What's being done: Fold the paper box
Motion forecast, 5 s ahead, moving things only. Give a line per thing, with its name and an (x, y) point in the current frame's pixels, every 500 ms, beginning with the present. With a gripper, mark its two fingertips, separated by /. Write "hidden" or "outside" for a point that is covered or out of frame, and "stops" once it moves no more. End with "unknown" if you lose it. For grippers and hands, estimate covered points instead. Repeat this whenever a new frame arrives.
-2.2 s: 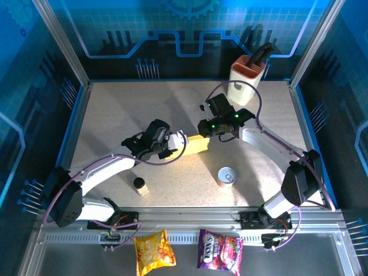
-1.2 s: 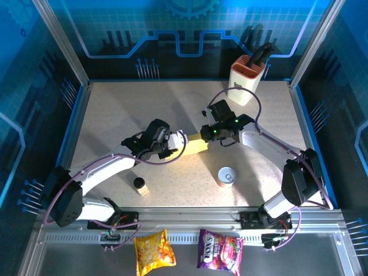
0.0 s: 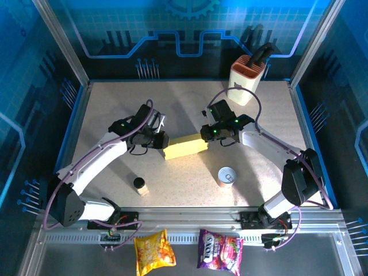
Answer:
yellow paper box: (185, 147) (185, 147) (185, 146) (186, 145) (186, 145) (186, 145) (186, 144) (186, 144) (185, 144) (186, 132) (187, 120)
robot's left gripper: (162, 142)/(166, 143) (164, 145)/(165, 145) (164, 145)/(164, 145) (161, 138)/(165, 138) (156, 140)/(166, 139) (160, 143)/(168, 142) (163, 141)/(167, 140) (159, 140)/(167, 138) (161, 141)/(169, 139) (162, 127)/(173, 123) (165, 113)/(176, 110)
robot's right gripper: (203, 135)/(205, 135) (203, 135)/(205, 135) (203, 135)/(205, 135) (202, 133)/(207, 132) (206, 133)/(214, 133) (206, 138)/(211, 139) (207, 137)/(210, 137) (204, 134)/(211, 135) (202, 133)/(209, 135) (199, 119)/(207, 121) (199, 112)/(208, 114)

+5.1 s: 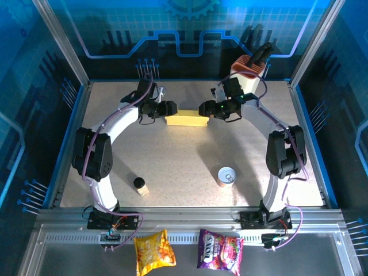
yellow paper box: (187, 118) (186, 129) (185, 134) (174, 132) (148, 126) (128, 119) (123, 115) stops
robot's left gripper: (166, 113)/(176, 111) (162, 136)/(173, 134) (160, 136)/(171, 134) (160, 134)/(167, 133) (130, 128)/(136, 124) (105, 121)/(111, 116) (102, 116)/(109, 109) (101, 115)/(113, 103) (118, 125)/(135, 117) (126, 134)/(145, 135) (124, 128)/(142, 129)
robot's right gripper: (199, 113)/(209, 115) (198, 134)/(209, 135) (201, 136)/(210, 137) (198, 133)/(203, 134) (166, 133)/(170, 133) (141, 121)/(145, 122) (136, 116)/(142, 118) (140, 117)/(153, 117) (189, 113)/(206, 111) (239, 128)/(258, 126) (240, 130)/(258, 128)

